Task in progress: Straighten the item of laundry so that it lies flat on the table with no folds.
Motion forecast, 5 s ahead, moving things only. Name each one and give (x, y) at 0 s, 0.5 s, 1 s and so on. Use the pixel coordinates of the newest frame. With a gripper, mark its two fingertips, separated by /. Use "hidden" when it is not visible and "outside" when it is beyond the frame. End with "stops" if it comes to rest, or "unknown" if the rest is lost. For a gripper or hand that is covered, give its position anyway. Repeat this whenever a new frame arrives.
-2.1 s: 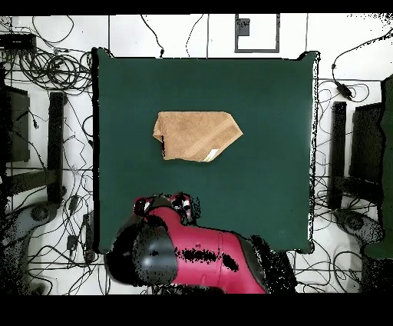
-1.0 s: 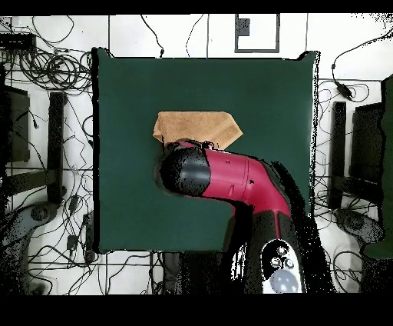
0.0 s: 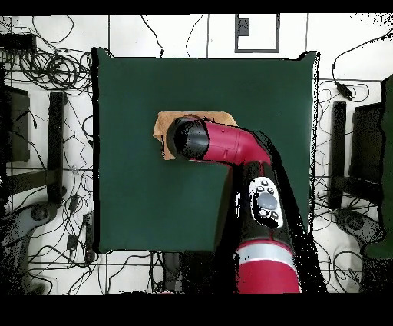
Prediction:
gripper: (193, 122)/(205, 122) (179, 121)/(191, 121) (177, 120)/(189, 120) (171, 118)/(183, 119) (164, 121)/(176, 122) (154, 126)/(166, 126) (159, 130)/(170, 130) (167, 136)/(178, 135) (169, 136)/(180, 135) (170, 136)/(182, 135) (172, 133)/(184, 132)

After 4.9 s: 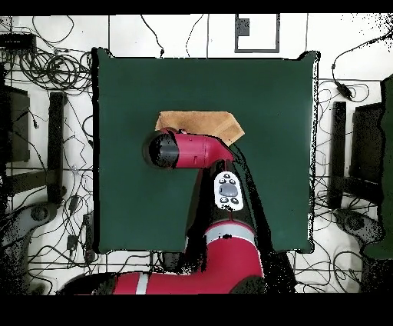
gripper: (172, 134)/(183, 133) (175, 129)/(186, 128) (176, 127)/(187, 127) (175, 128)/(187, 127) (175, 129)/(187, 128) (173, 132)/(185, 131) (167, 139)/(178, 138) (165, 139)/(176, 139) (162, 143)/(173, 142) stops

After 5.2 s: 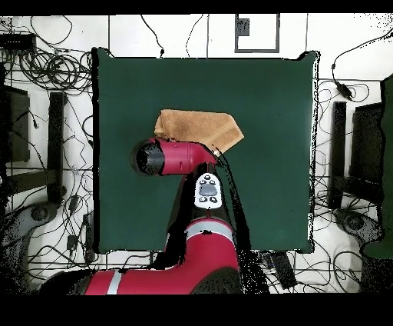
tan towel: (195, 135) (195, 135) (195, 135) (195, 135) (196, 136) (196, 139) (195, 145) (192, 151) (188, 158) (180, 162) (175, 161)
gripper: (163, 144)/(174, 142) (167, 143)/(173, 142) (172, 142)/(172, 142) (172, 142)/(172, 142) (173, 141)/(173, 141) (180, 148)/(180, 148) (185, 151)/(185, 151) (187, 153)/(187, 153) (184, 159)/(184, 159) (180, 161)/(180, 161) (177, 157)/(177, 157)

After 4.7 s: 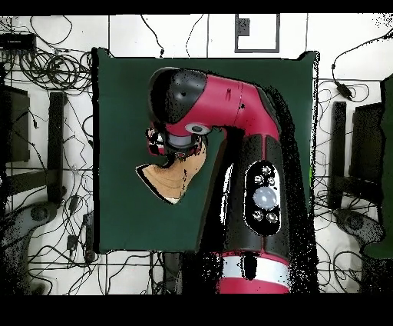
tan towel: (176, 162) (175, 160) (183, 153) (215, 146) (253, 144) (273, 146) (273, 141) (266, 138) (263, 128) (263, 122) (260, 119)
gripper: (179, 159)/(179, 159) (178, 155)/(178, 155) (189, 149)/(189, 149) (216, 145)/(216, 145) (265, 145)/(265, 145) (293, 151)/(293, 151) (293, 146)/(293, 146) (283, 144)/(283, 144) (279, 136)/(279, 136) (277, 125)/(277, 125) (265, 124)/(275, 126)

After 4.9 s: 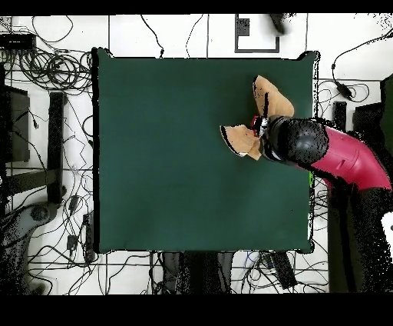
tan towel: (261, 119) (258, 118) (249, 113) (245, 111) stops
gripper: (269, 125)/(272, 125) (259, 122)/(272, 124) (241, 129)/(255, 130) (243, 129)/(257, 130) (243, 117)/(256, 118) (227, 123)/(239, 124) (220, 131)/(232, 132) (219, 135)/(230, 135) (220, 134)/(232, 135) (223, 130)/(234, 131) (225, 130)/(234, 130)

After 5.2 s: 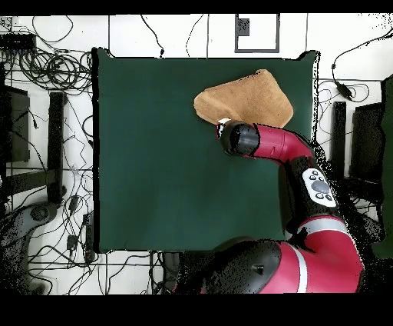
tan towel: (247, 109) (247, 109) (247, 109) (246, 110) (246, 111) (246, 111) (245, 111) (243, 112) (240, 114) (237, 118) (240, 119)
gripper: (232, 129)/(233, 129) (232, 129)/(233, 129) (232, 129)/(233, 129) (231, 130)/(232, 130) (231, 131)/(232, 131) (233, 131)/(234, 131) (233, 131)/(234, 131) (230, 133)/(231, 133) (224, 136)/(226, 136) (226, 142)/(227, 142) (240, 143)/(241, 143)

